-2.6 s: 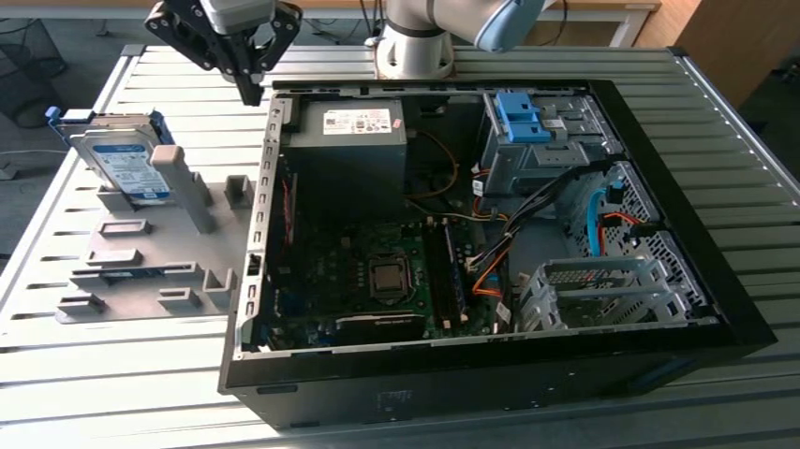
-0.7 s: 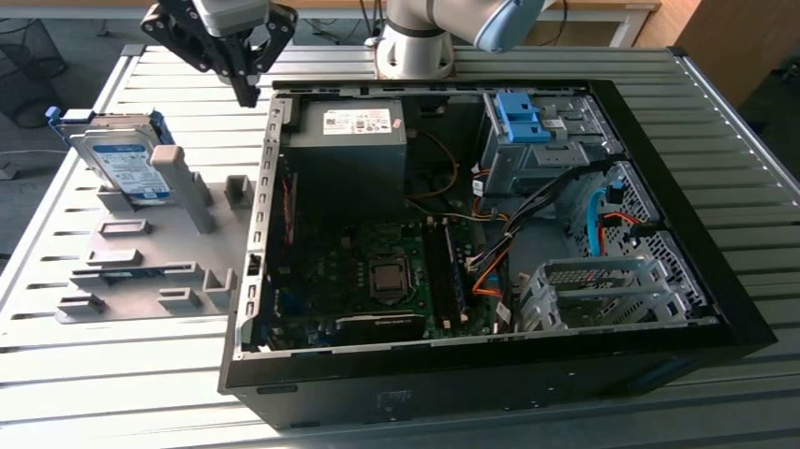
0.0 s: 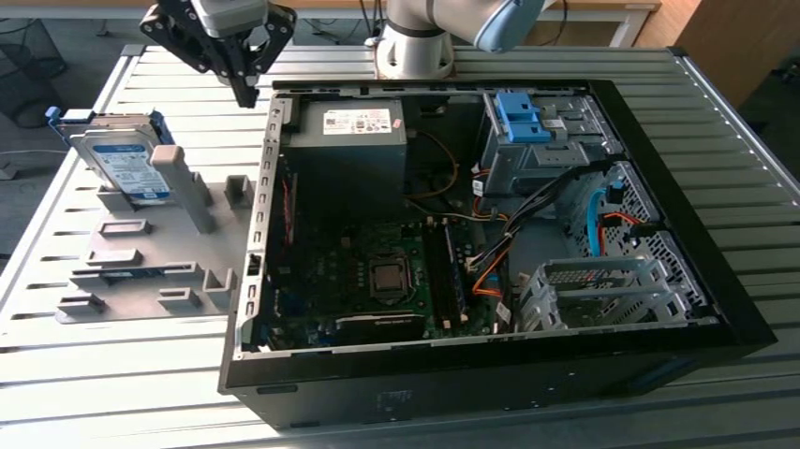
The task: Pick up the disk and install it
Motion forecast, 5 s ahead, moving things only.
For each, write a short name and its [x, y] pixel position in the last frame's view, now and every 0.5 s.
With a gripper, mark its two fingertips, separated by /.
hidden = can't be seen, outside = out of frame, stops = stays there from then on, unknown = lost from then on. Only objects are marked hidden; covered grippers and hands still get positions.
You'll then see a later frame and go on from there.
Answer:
gripper: [258, 108]/[257, 108] [257, 109]/[257, 109] [256, 109]/[256, 109] [254, 110]/[254, 110] [252, 110]/[252, 110] [250, 111]/[249, 111] [241, 110]/[240, 110] [228, 108]/[227, 108] [218, 107]/[218, 107] stops

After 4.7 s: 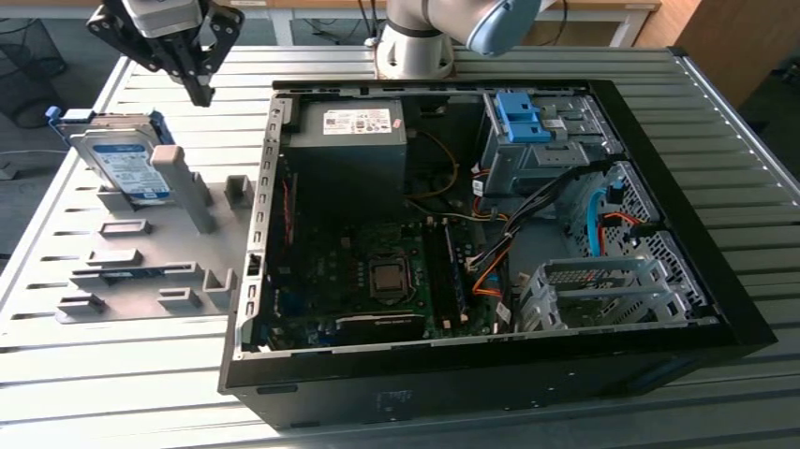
gripper: [213, 108]/[213, 108] [213, 108]/[213, 108] [212, 108]/[212, 108] [209, 108]/[208, 108] [204, 109]/[203, 109] [199, 109]/[199, 109] [195, 109]/[195, 109] [190, 110]/[190, 110] [183, 109]/[182, 109] [176, 106]/[175, 106] [171, 102]/[171, 102]

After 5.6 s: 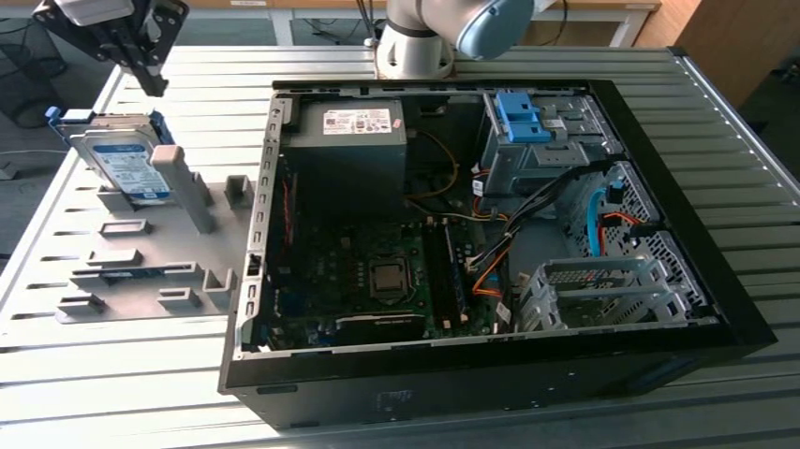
gripper: [166, 99]/[166, 99] [161, 97]/[161, 97] [146, 94]/[146, 94] [135, 95]/[134, 95] [131, 101]/[130, 101] [130, 102]/[129, 102] [130, 102]/[129, 102] [126, 102]/[125, 102] [120, 103]/[119, 103] [113, 103]/[113, 103] [106, 104]/[105, 104]

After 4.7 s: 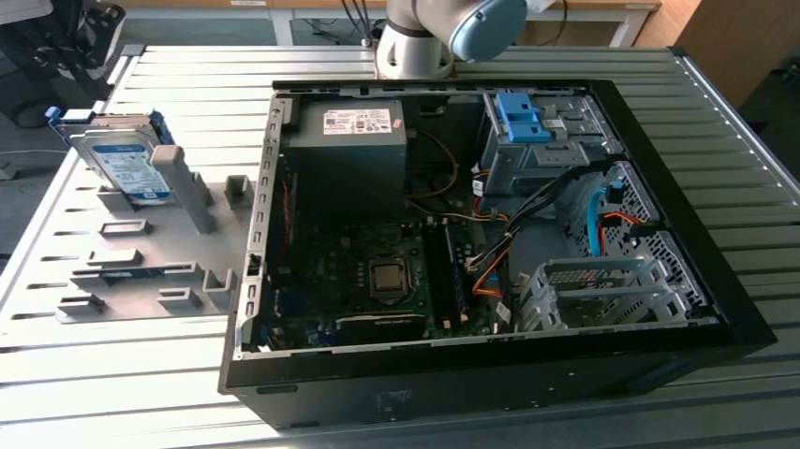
gripper: [110, 103]/[110, 103] [102, 104]/[102, 104] [92, 105]/[92, 105] [84, 106]/[84, 106] [76, 106]/[75, 106] [70, 107]/[69, 107] [65, 108]/[64, 108] [62, 108]/[62, 108] stops

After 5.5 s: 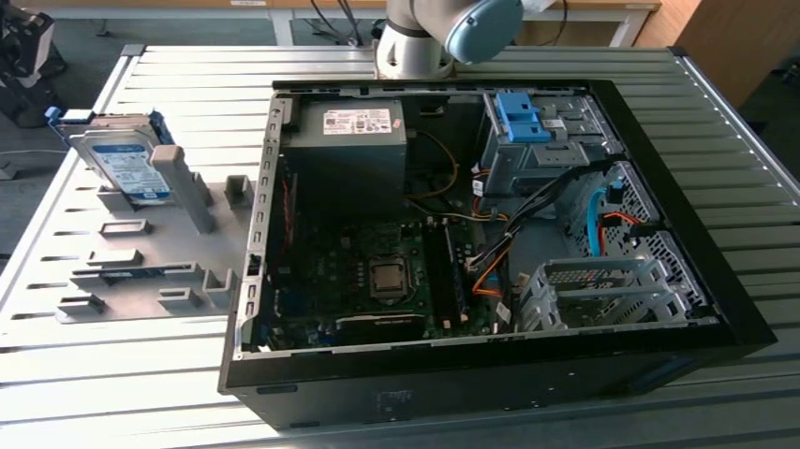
gripper: [48, 112]/[47, 112] [63, 114]/[62, 114] [68, 114]/[68, 114] stops

